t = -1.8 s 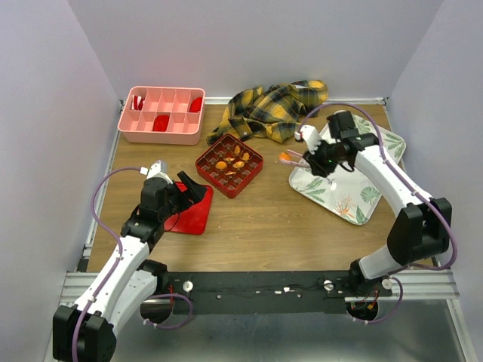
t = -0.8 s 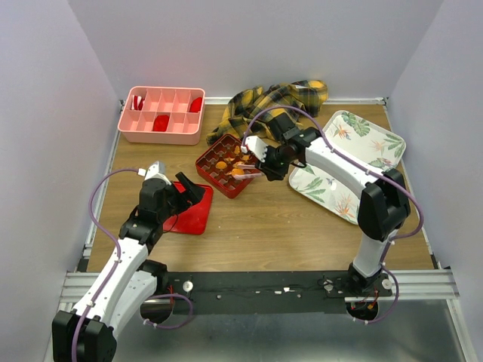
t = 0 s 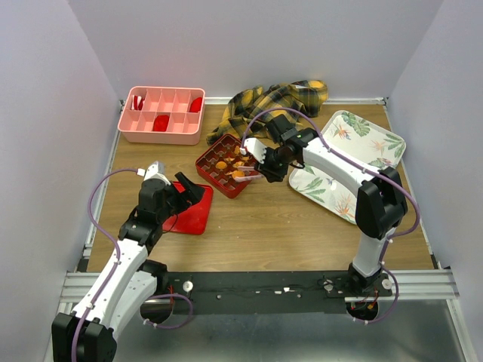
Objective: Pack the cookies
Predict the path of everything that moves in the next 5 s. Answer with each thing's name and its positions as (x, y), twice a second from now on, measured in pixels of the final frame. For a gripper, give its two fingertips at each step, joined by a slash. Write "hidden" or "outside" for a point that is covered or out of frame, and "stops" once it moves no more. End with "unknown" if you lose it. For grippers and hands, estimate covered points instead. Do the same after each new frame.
pink tongs: (257, 173) (257, 173) (257, 173) (257, 172) (256, 168) (271, 164) (287, 192) (293, 205) (296, 212) stops
robot's left gripper: (184, 197)/(202, 188) (184, 197)/(202, 188) (184, 197)/(202, 188) (184, 197)/(202, 188) (184, 198)/(202, 188) (183, 199)/(202, 190) (183, 199)/(201, 189) (183, 203)/(201, 193) (184, 205)/(202, 195) (195, 212)/(214, 208) (201, 219)/(208, 219)
robot's right gripper: (269, 181)/(270, 173) (269, 181)/(270, 174) (269, 182)/(270, 174) (268, 180)/(270, 172) (265, 176)/(268, 169) (281, 174)/(285, 169) (295, 200)/(299, 195) (302, 215)/(306, 209) (305, 221)/(309, 213) (304, 222)/(311, 209) (299, 217)/(307, 204)

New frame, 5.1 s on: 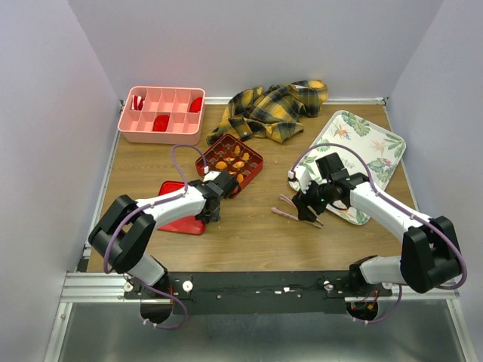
red square lid: (183, 207) (185, 209) (210, 205) (237, 201) (254, 199) (259, 195) (259, 195) (258, 199) (268, 176) (278, 150) (276, 149)
robot's left gripper: (203, 218)/(209, 219) (205, 221)/(205, 221) (223, 213)/(223, 213) (247, 210)/(247, 210) (254, 207)/(254, 207) (254, 205)/(254, 205) (251, 202)/(251, 202) (242, 185)/(242, 186) (194, 153)/(215, 153) (191, 155)/(204, 155) (197, 148)/(205, 149)
robot's right gripper: (299, 217)/(307, 204) (296, 214)/(303, 201) (286, 209)/(286, 193) (285, 197)/(277, 175) (281, 193)/(271, 170) (274, 195)/(264, 174) (270, 191)/(263, 176) (267, 190)/(265, 187) (276, 190)/(276, 188) (287, 153)/(288, 153) (286, 153)/(287, 152)

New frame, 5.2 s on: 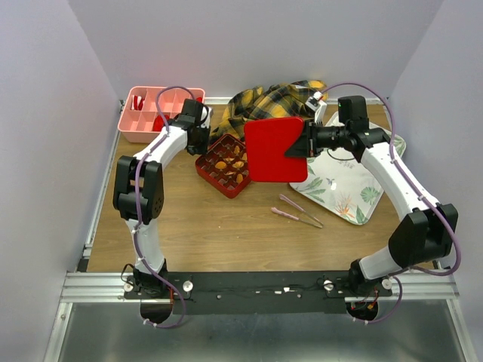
red square lid: (275, 149) (273, 150) (259, 160) (246, 176) (233, 178) (227, 175) (228, 175) (231, 175) stops
red compartmented cookie tin: (229, 166) (227, 167) (229, 182) (231, 185) (232, 185) (232, 185) (232, 184) (234, 183) stops
robot's left gripper: (200, 153)/(205, 154) (202, 166)/(202, 166) (205, 189)/(205, 189) (187, 196)/(206, 189) (171, 198)/(191, 187) (173, 201)/(192, 190) (180, 200)/(199, 190) (190, 196)/(208, 187) (199, 187)/(216, 180) (204, 180)/(221, 173) (207, 180)/(224, 173)
robot's right gripper: (285, 153)/(286, 153) (283, 154)/(284, 154) (263, 164)/(264, 164) (255, 176)/(256, 177) (239, 176)/(240, 177) (233, 175)/(234, 176) (235, 177)/(236, 178) (239, 175)/(240, 177) (241, 174)/(243, 176) (243, 174)/(248, 178) (247, 168)/(254, 172)

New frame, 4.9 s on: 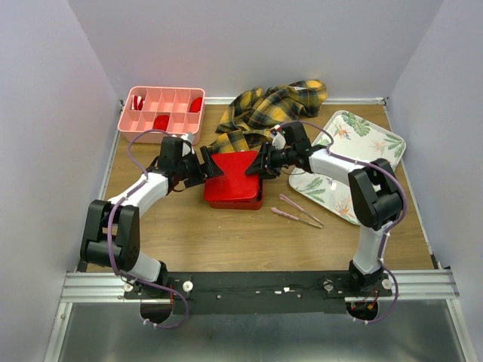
red square lid: (232, 176) (235, 176) (238, 177) (239, 177) (240, 177) (242, 177) stops
robot's left gripper: (206, 179)/(223, 173) (209, 179)/(225, 172) (212, 177)/(228, 171) (213, 177)/(230, 171) (216, 177)/(234, 172) (217, 177)/(236, 173) (218, 175)/(237, 171) (219, 174)/(237, 170) (215, 166)/(233, 160) (226, 150)/(227, 150) (229, 160)/(229, 160)
robot's right gripper: (246, 173)/(252, 177) (252, 168)/(260, 172) (258, 167)/(266, 170) (260, 168)/(265, 168) (258, 169)/(258, 169) (261, 169)/(261, 169) (258, 148)/(258, 148) (263, 158)/(263, 158) stops

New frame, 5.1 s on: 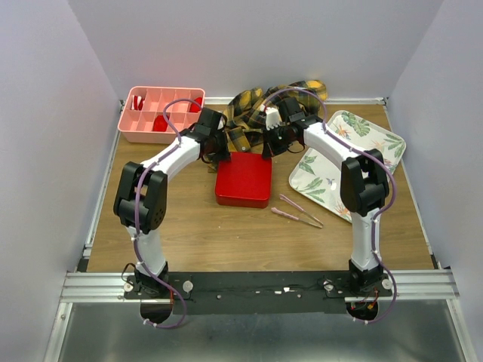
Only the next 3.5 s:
robot's left gripper: (229, 159)/(229, 159) (227, 166)/(227, 166) (221, 210)/(221, 210) (230, 182)/(230, 182) (230, 188)/(230, 188) (210, 163)/(222, 161) (160, 161)/(183, 153) (145, 159)/(170, 151)
robot's right gripper: (264, 158)/(264, 158) (265, 159)/(265, 159) (266, 160)/(266, 160) (267, 162)/(267, 162) (269, 163)/(269, 163) (270, 147)/(275, 143) (331, 119)/(352, 109) (367, 125)/(396, 125)

